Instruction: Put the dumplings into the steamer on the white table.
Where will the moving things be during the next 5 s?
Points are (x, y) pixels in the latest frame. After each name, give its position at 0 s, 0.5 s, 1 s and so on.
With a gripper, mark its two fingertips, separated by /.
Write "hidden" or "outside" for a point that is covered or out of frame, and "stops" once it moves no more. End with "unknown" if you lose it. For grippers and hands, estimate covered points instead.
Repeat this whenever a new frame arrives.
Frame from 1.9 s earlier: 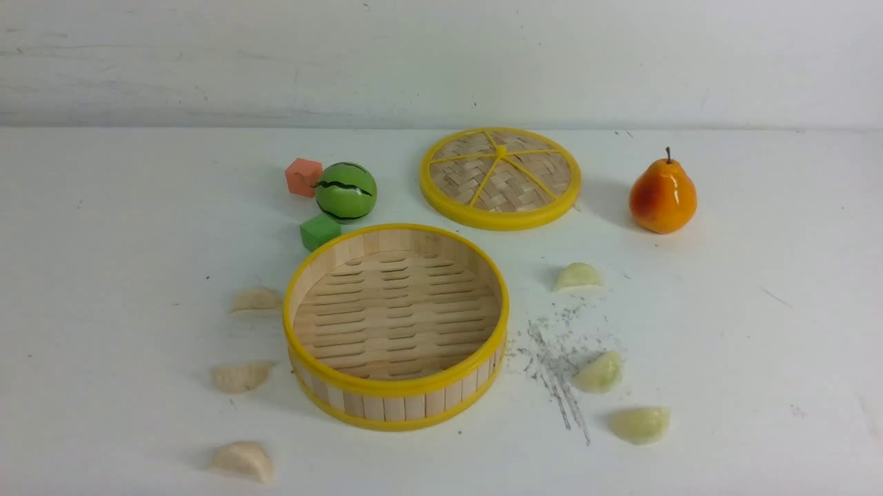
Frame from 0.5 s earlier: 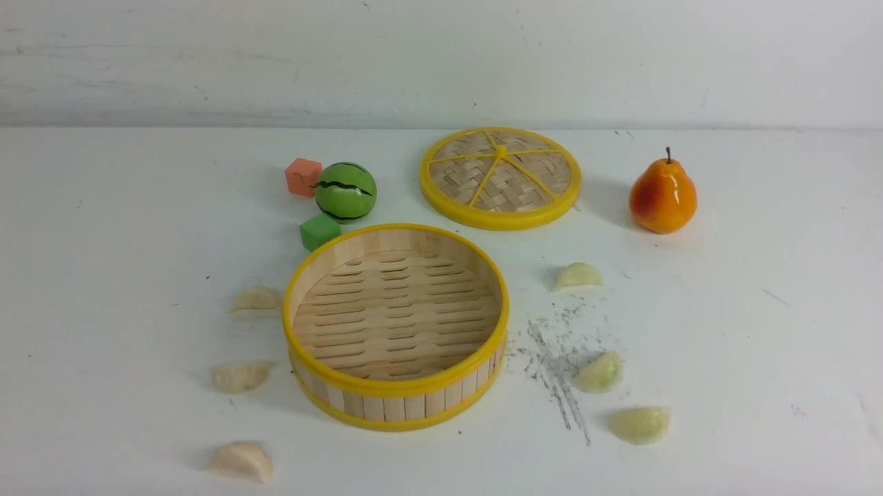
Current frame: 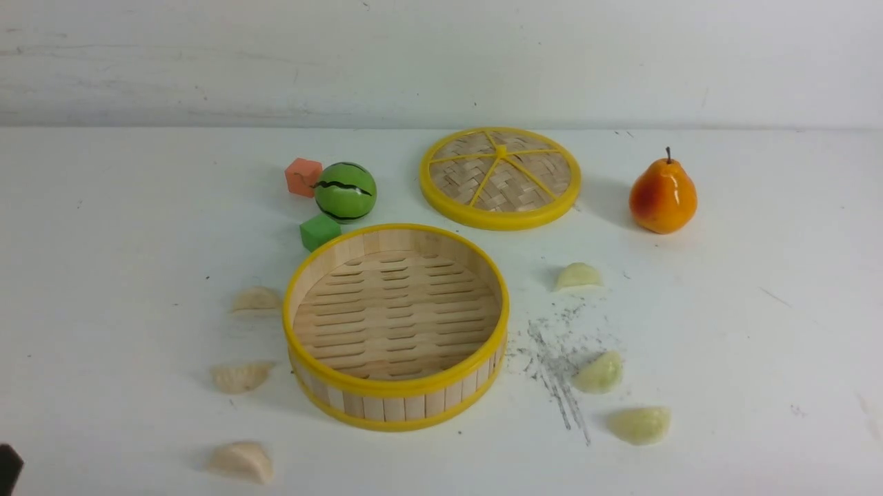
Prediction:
white dumpling: (243, 460) (243, 460) (243, 460) (243, 460) (243, 460) (243, 460) (243, 460) (246, 460) (243, 463) (298, 353) (358, 309)
robot's left gripper: outside/(11, 468) outside outside (173, 457)/(173, 457) outside (166, 479)/(175, 476) (229, 466)/(253, 461) (219, 477)/(290, 447) (228, 450)/(255, 444) (287, 336)/(315, 334) (368, 284)/(391, 285)
robot's right gripper: outside outside outside outside (789, 482)/(790, 482) (784, 481)/(787, 481) (784, 479)/(787, 479) (778, 478)/(783, 477) stops

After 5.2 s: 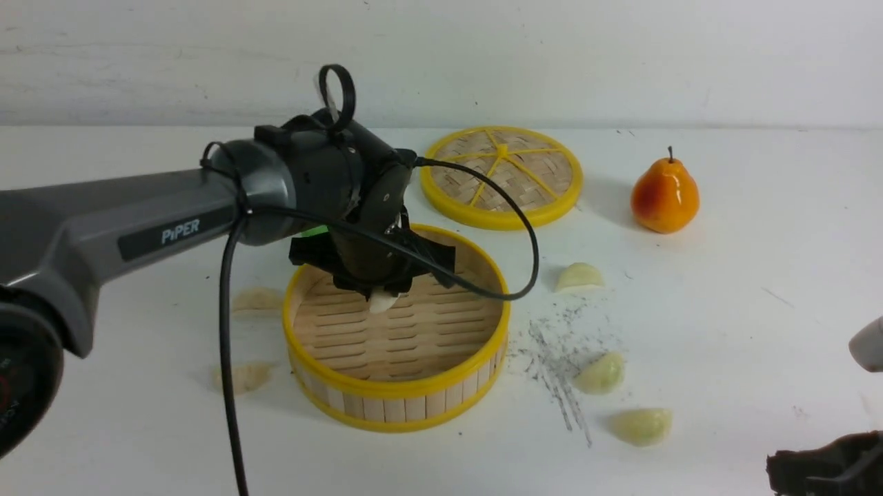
white dumpling: (241, 376) (241, 376) (241, 376) (241, 376) (241, 376) hidden (337, 280) (433, 269) hidden (432, 292) (432, 292)
robot's left gripper: (374, 286)/(396, 288) (320, 268)/(360, 274) (152, 327)/(181, 330) (197, 344)/(238, 362) (227, 366)/(257, 392) (213, 428)/(227, 433) (341, 283)/(355, 280) (442, 306)/(455, 304) (424, 312)/(463, 309) (320, 182)/(364, 195) (230, 260)/(251, 264)
robot's right gripper: (773, 472)/(779, 471) (771, 472)/(779, 471) (768, 472)/(777, 471) (763, 470)/(774, 469) (762, 472)/(774, 471) (761, 474)/(774, 472) (760, 472)/(774, 470) (760, 469)/(775, 468) stops

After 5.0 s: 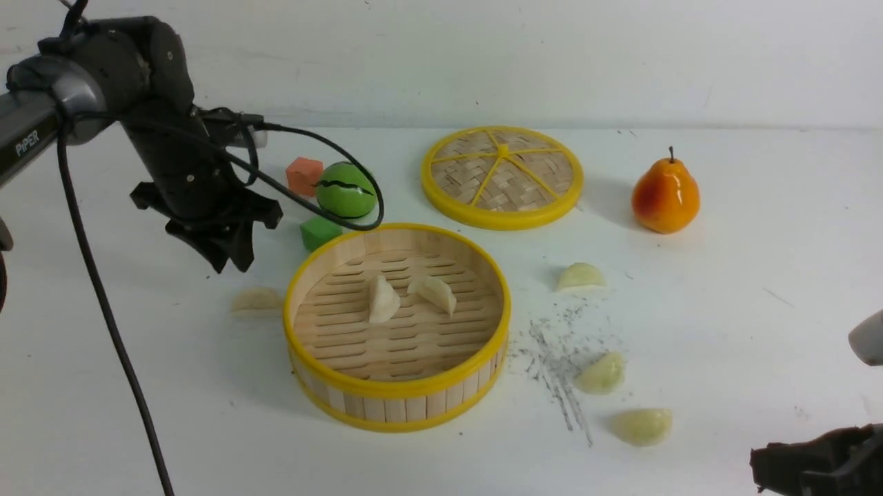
white dumpling: (257, 300) (257, 300) (257, 300) (257, 300) (257, 300) (262, 281) (275, 231) (299, 227) (341, 292) stops
robot's left gripper: (230, 260)/(251, 264) (234, 284)/(253, 295) (247, 296)/(248, 296) (242, 284)/(249, 285) (244, 275)/(266, 284) (245, 299)/(262, 311) (243, 292)/(261, 294) (307, 261)/(328, 260) (332, 298)/(353, 298) (321, 264)/(344, 266) (143, 96)/(143, 96)
robot's right gripper: (755, 466)/(770, 464) (754, 465)/(768, 462) (753, 466)/(769, 461) (753, 466)/(769, 461) (753, 466)/(769, 461) (747, 473)/(764, 469) (742, 480)/(759, 476) (739, 478)/(757, 474) (734, 480)/(752, 476) (726, 485)/(746, 482) (702, 430)/(733, 436)

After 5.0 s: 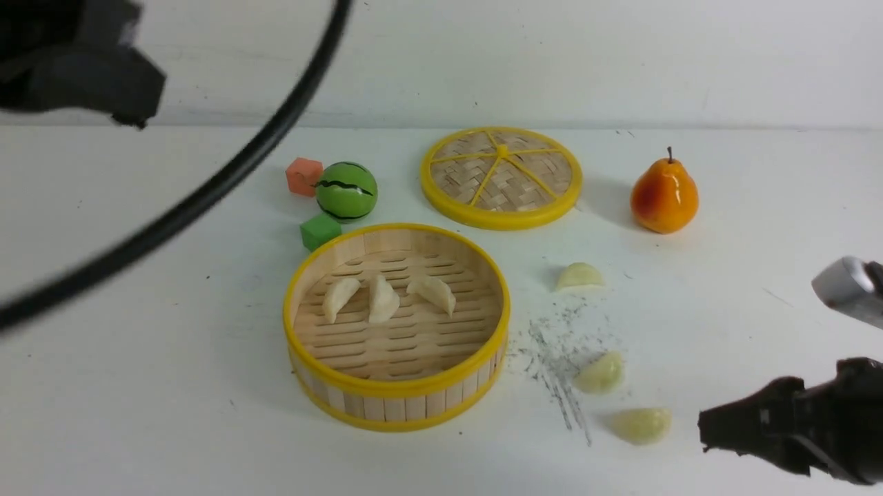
pale green dumpling: (640, 424) (640, 424) (629, 426) (616, 436) (611, 442) (616, 441) (624, 440) (632, 438) (538, 407) (444, 376) (368, 351)
robot's left gripper: (143, 96)/(143, 96) outside outside outside (33, 440)/(33, 440) (34, 440)/(35, 440) (27, 439)/(30, 439) (26, 437)/(31, 438) (27, 423)/(33, 423) stops
robot's right gripper: (702, 430)/(733, 436) (668, 417)/(711, 429) (611, 398)/(654, 406) (590, 417)/(626, 410) (605, 409)/(647, 411) (578, 428)/(621, 432) (596, 463)/(629, 460) (604, 429)/(634, 420) (402, 277)/(431, 266) (346, 344)/(377, 335) (462, 193)/(521, 174)

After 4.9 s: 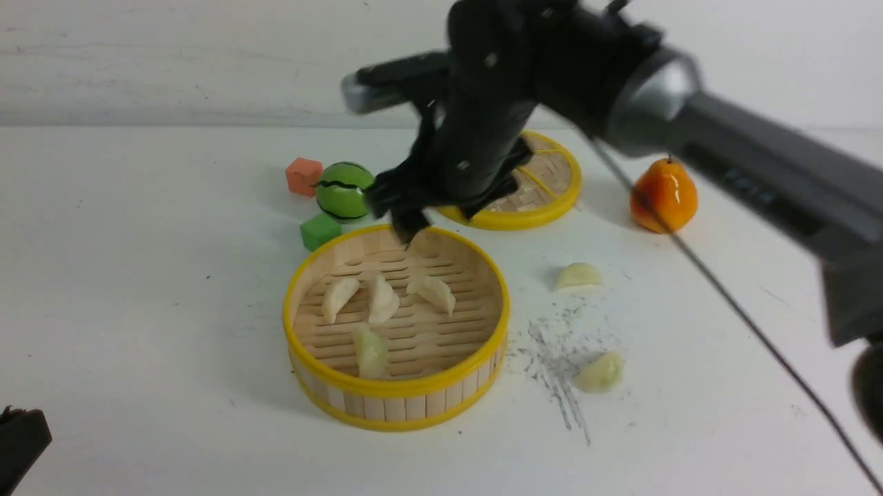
pale green dumpling: (600, 372) (600, 372) (599, 376) (572, 372) (509, 349) (446, 326) (411, 336) (384, 354) stops
pale green dumpling: (578, 277) (578, 277) (578, 277) (578, 277) (578, 277) (578, 277) (578, 277) (578, 277) (578, 277) (582, 289) (585, 311)
robot's right gripper: (404, 233)/(463, 210) (569, 315)/(615, 314) (586, 355)/(632, 358) (585, 376)/(608, 375) (601, 343)/(620, 339) (458, 275)/(466, 272) (403, 333)/(408, 330) (546, 199)/(577, 186) (561, 261)/(584, 243) (561, 283)/(588, 271) (567, 275)/(593, 261)

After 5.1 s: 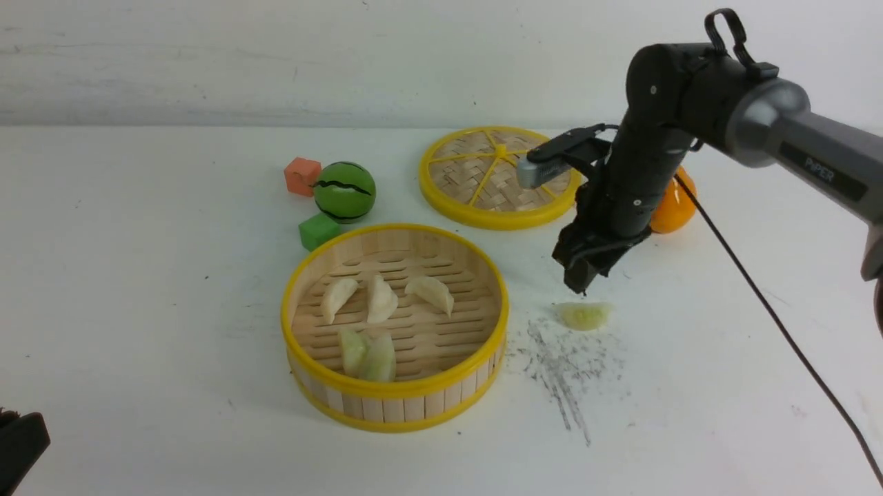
pale green dumpling: (585, 316) (589, 320) (526, 220) (445, 332) (440, 346) stops
robot's right gripper: (573, 285)/(596, 269) (571, 326)/(582, 314) (496, 217)/(513, 213) (415, 331)/(434, 324) (400, 312)/(449, 296) (632, 211)/(633, 210) (744, 391)/(744, 391) outside outside outside outside

